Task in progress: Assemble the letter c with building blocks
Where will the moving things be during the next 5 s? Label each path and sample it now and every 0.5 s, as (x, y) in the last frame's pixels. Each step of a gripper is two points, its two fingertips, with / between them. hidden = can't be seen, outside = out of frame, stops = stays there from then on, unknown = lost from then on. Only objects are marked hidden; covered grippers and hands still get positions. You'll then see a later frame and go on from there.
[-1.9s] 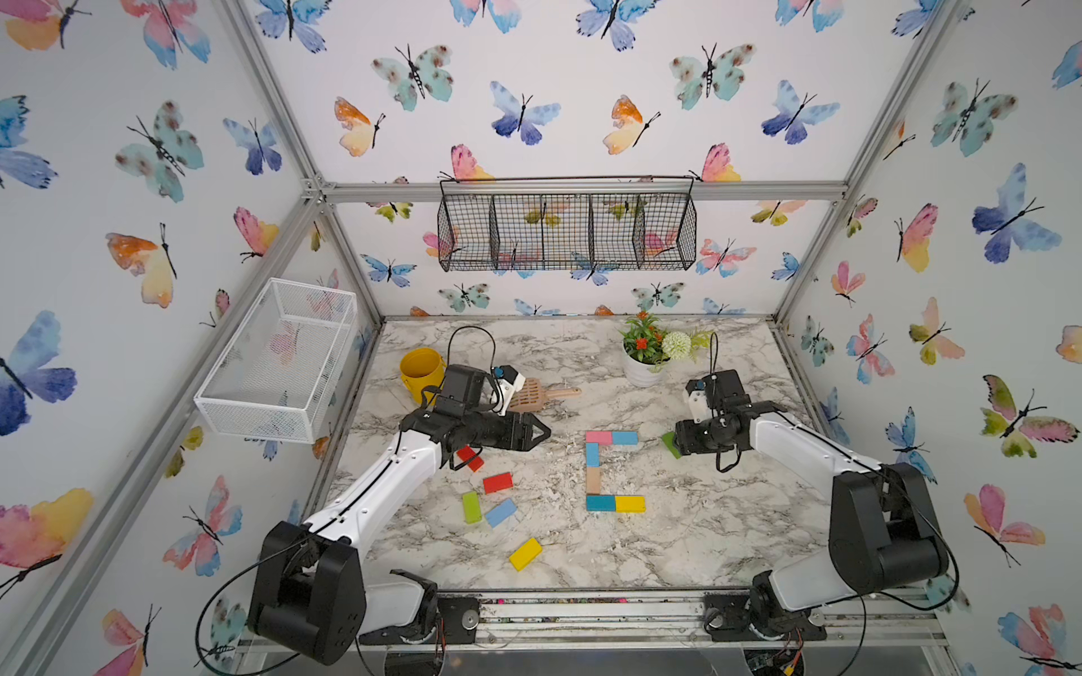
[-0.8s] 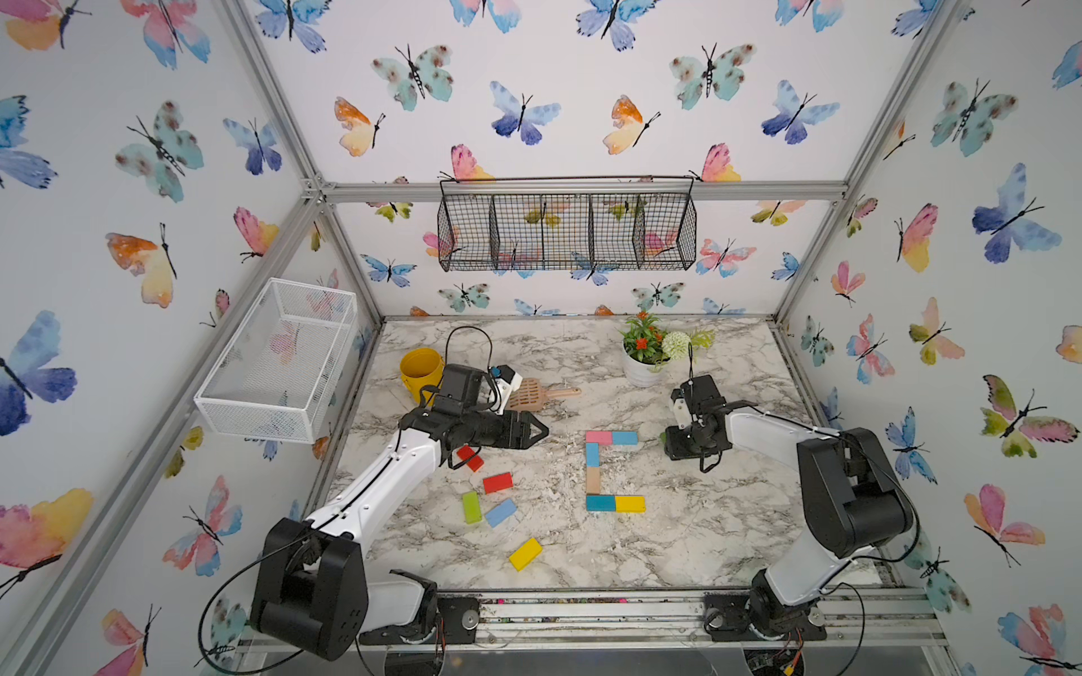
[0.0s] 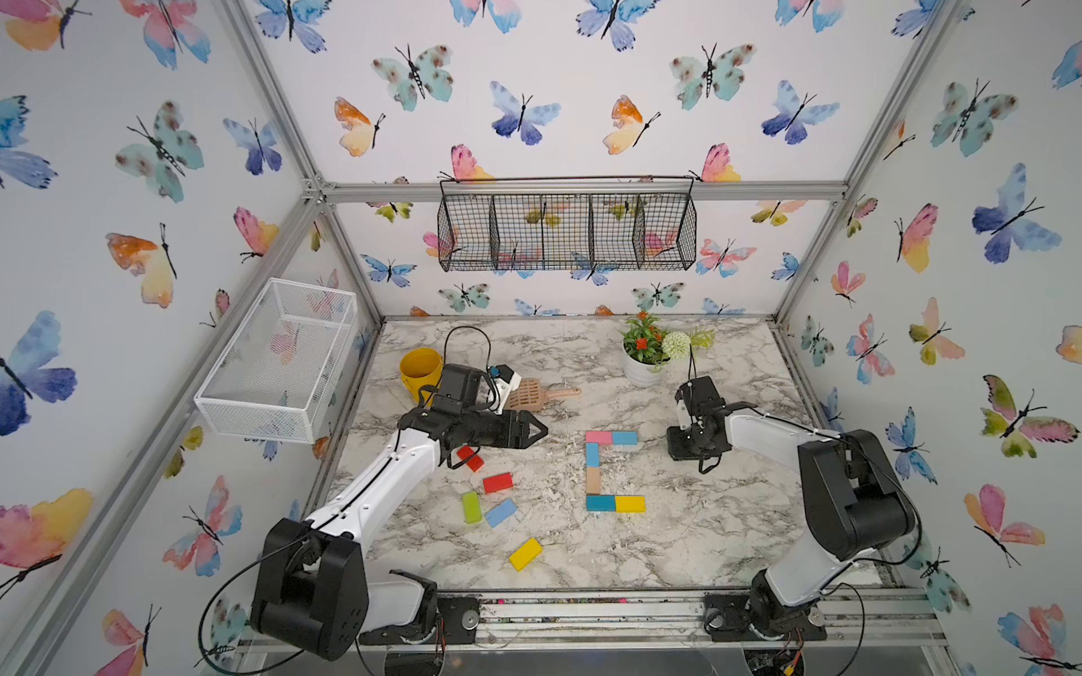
red block: (497, 483) (497, 483) (497, 483) (497, 483) hidden hidden (527, 483) (527, 483) hidden hidden hidden
left gripper: (548, 426)/(548, 436) (546, 428)/(546, 436) (523, 443)/(523, 456) (512, 460)/(511, 475) (516, 465)/(514, 480) (519, 470)/(518, 485) (539, 469)/(536, 484) (544, 468)/(536, 483) (543, 483)/(522, 501) stops
right gripper: (673, 458)/(668, 443) (668, 450)/(664, 433) (659, 455)/(656, 443) (653, 461)/(649, 451) stops

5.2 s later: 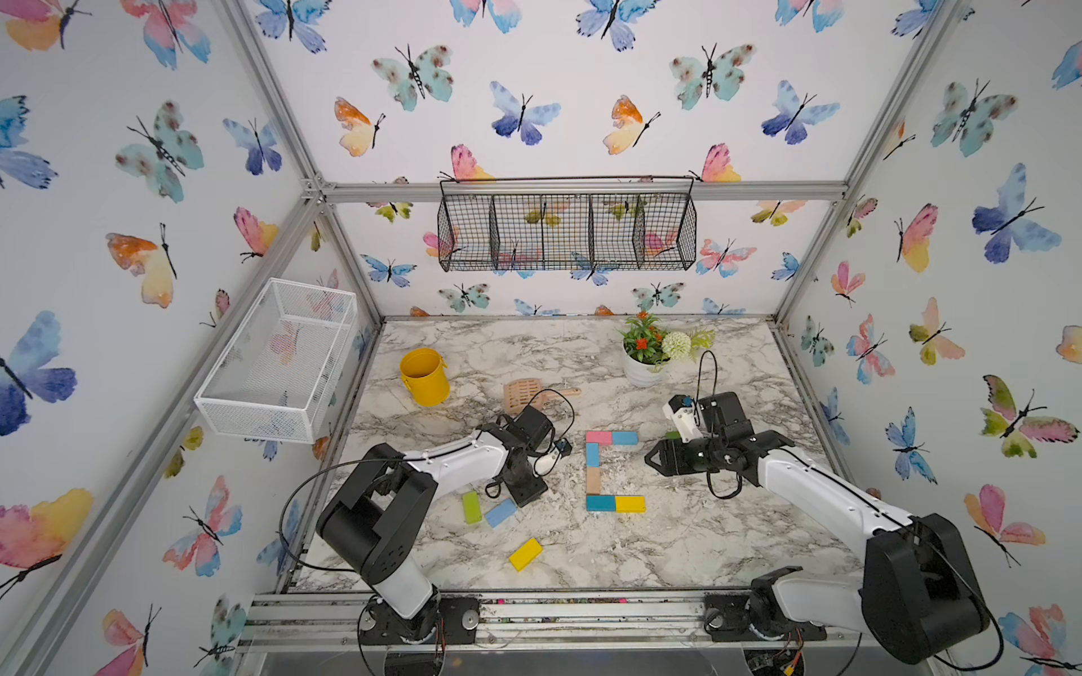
red block: hidden hidden hidden hidden hidden (657, 475) (677, 477) (682, 484) (684, 486) stops
left gripper: (546, 488)/(522, 505) (548, 487)/(529, 502) (546, 483)/(531, 497) (564, 472)/(550, 486) (614, 465)/(604, 478) (670, 468)/(660, 481) (690, 469)/(679, 480) (694, 474)/(681, 486) (696, 476)/(683, 488) (703, 471)/(694, 484) (665, 459)/(657, 472)
right gripper: (647, 465)/(644, 455) (649, 465)/(646, 455) (649, 465)/(646, 453) (650, 460)/(647, 450) (668, 445)/(668, 436) (711, 432)/(715, 423) (733, 433)/(736, 425) (731, 434)/(734, 426) (726, 441)/(730, 433) (727, 441)/(730, 433) (716, 457)/(719, 445)

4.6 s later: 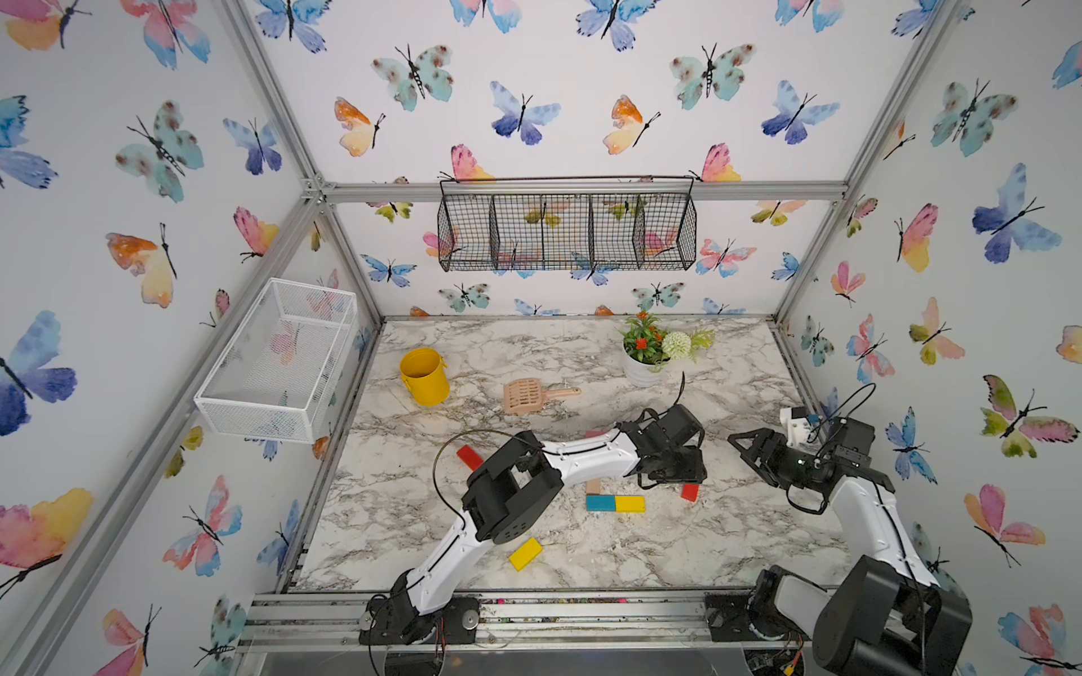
left gripper: (705, 470)/(697, 483) (655, 456)/(648, 469) (605, 442)/(599, 456) (564, 435)/(558, 448) (559, 446)/(553, 459) stops
right gripper: (727, 441)/(730, 433) (713, 460)/(716, 448) (699, 480)/(703, 464) (688, 495)/(691, 477) (685, 495)/(688, 478) (685, 495)/(686, 479) (682, 492)/(682, 477) (676, 485)/(675, 470) (675, 483)/(673, 467) stops

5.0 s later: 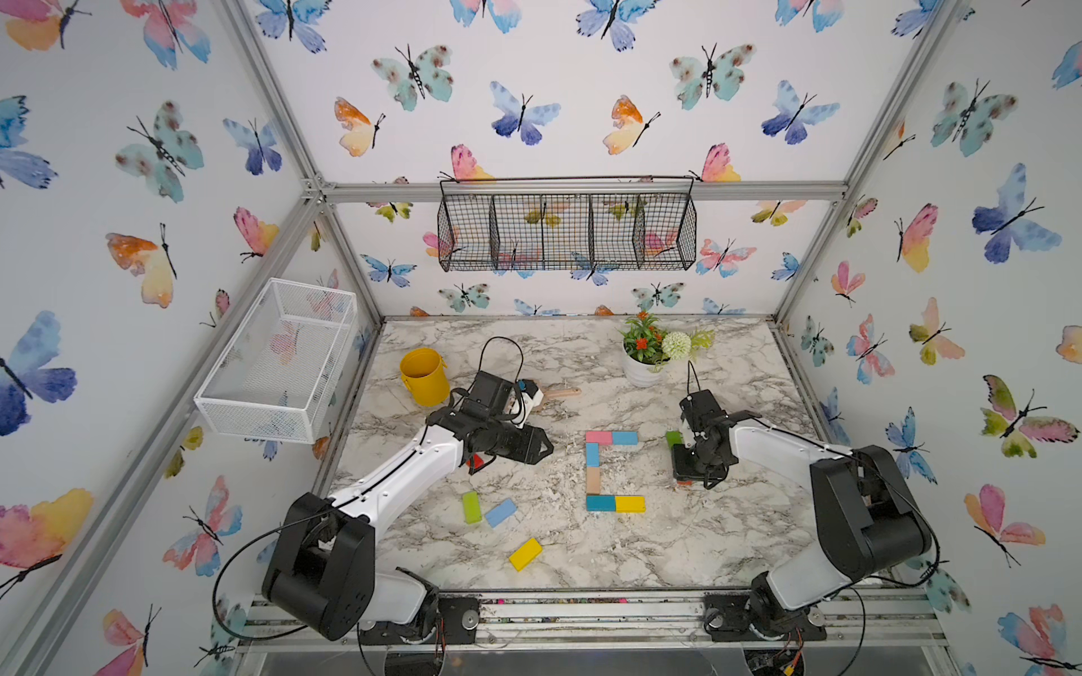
left gripper: (555, 446)/(548, 458) (551, 443)/(545, 456) (540, 443)/(535, 457) (513, 457)/(509, 472) (507, 481)/(501, 496) (521, 497)/(509, 509) (528, 516)/(504, 515) (527, 522)/(500, 515) (526, 522)/(499, 516) (527, 521)/(502, 516) (535, 510)/(511, 507)
right gripper: (676, 477)/(673, 460) (672, 467)/(670, 451) (666, 458)/(665, 444) (657, 455)/(655, 444) stops

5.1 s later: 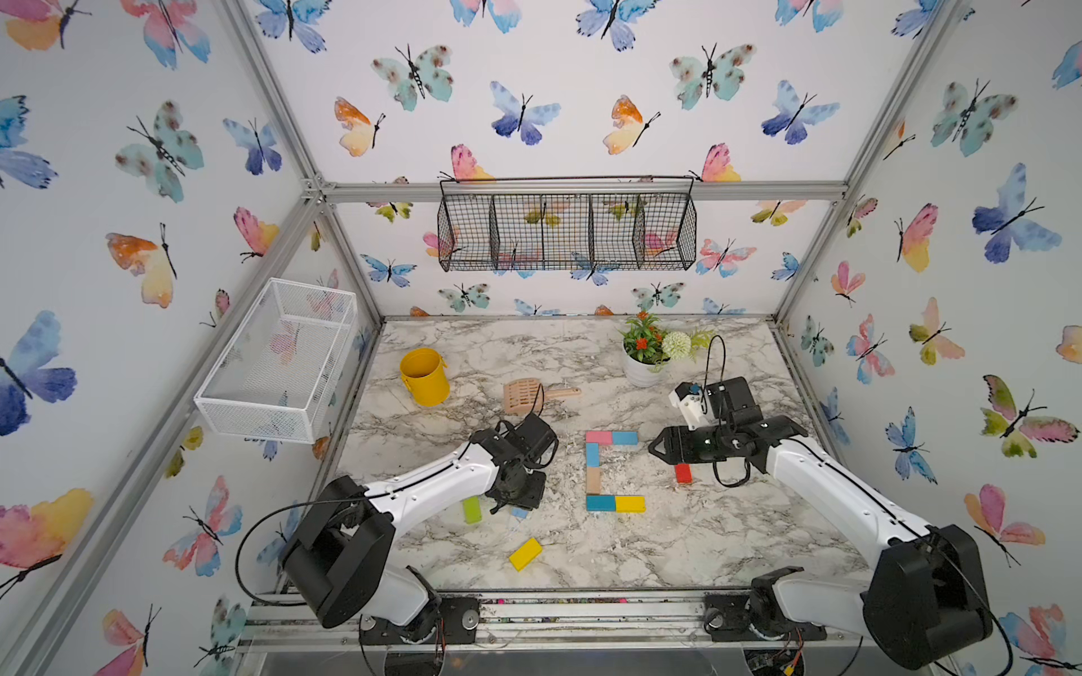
light blue block: (522, 505) hidden hidden hidden hidden hidden hidden hidden hidden (649, 419) hidden
left gripper: (536, 509)/(512, 505) (594, 475)/(572, 481) (651, 441)/(632, 456) (678, 426)/(658, 444) (675, 422)/(655, 440) (668, 416)/(649, 434) (667, 415)/(647, 432) (671, 413)/(651, 432) (660, 402)/(641, 421) (637, 392)/(620, 410) (601, 397)/(587, 417)
right gripper: (651, 455)/(649, 444) (677, 441)/(678, 431) (703, 427)/(706, 418) (710, 422)/(713, 413) (709, 422)/(712, 414) (707, 422)/(711, 414) (704, 424)/(708, 415) (704, 425)/(708, 417) (693, 422)/(695, 413) (675, 417)/(675, 407) (658, 417)/(658, 405)

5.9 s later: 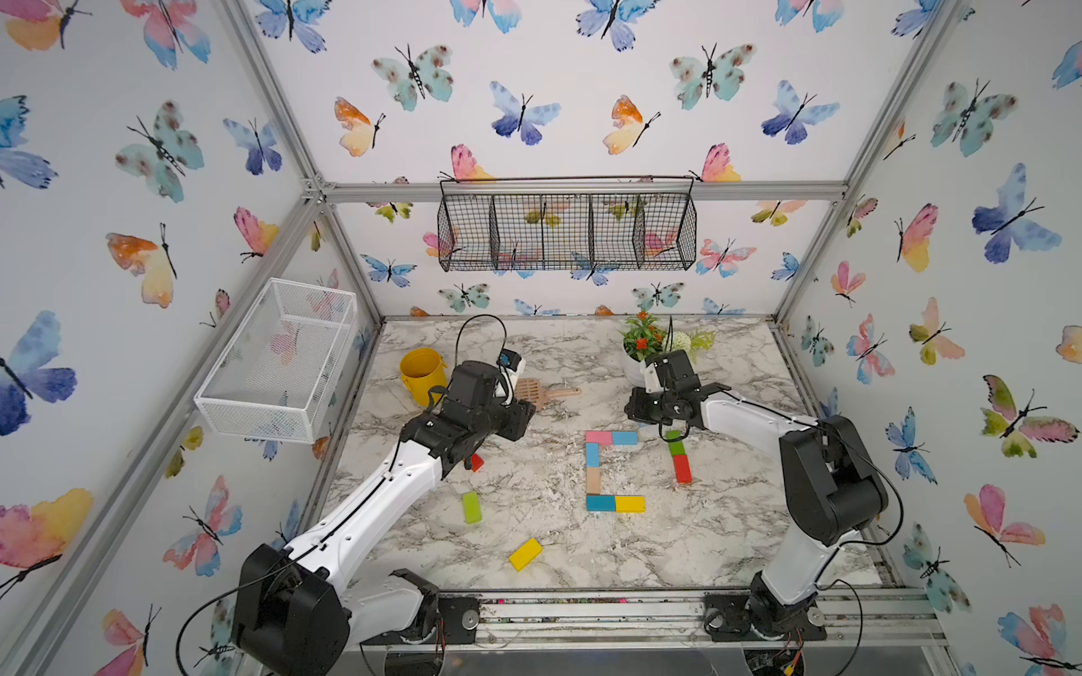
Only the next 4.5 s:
light blue block: hidden hidden (649, 419) hidden hidden hidden hidden hidden hidden (673, 421)
right gripper: (629, 417)/(627, 402) (625, 417)/(624, 401) (625, 416)/(625, 399) (628, 420)/(628, 403) (631, 422)/(630, 406) (634, 424)/(632, 407) (642, 422)/(640, 405) (648, 422)/(647, 405) (655, 421)/(653, 404) (663, 414)/(661, 397)

